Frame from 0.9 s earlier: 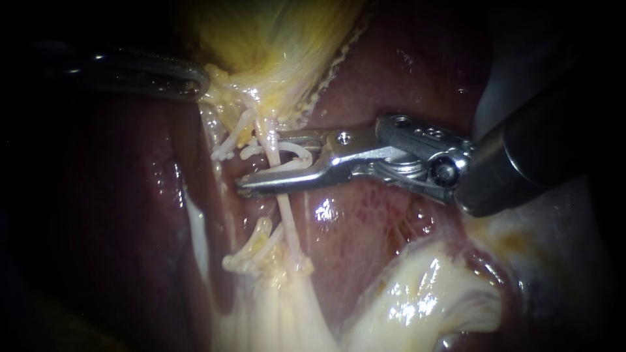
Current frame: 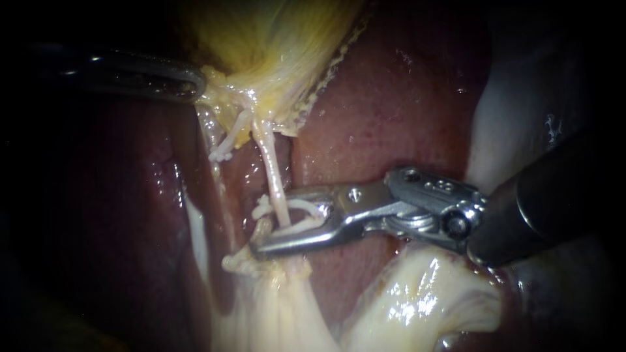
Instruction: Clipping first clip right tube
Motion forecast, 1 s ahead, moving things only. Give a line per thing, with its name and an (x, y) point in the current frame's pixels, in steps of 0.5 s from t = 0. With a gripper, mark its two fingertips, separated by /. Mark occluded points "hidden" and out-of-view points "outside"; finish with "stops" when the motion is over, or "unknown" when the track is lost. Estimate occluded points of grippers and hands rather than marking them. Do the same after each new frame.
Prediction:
white surgical clip: (290, 215) (294, 243) (285, 253)
right gripper: (252, 249)/(260, 202) (259, 278)/(264, 230) (248, 279)/(249, 252)

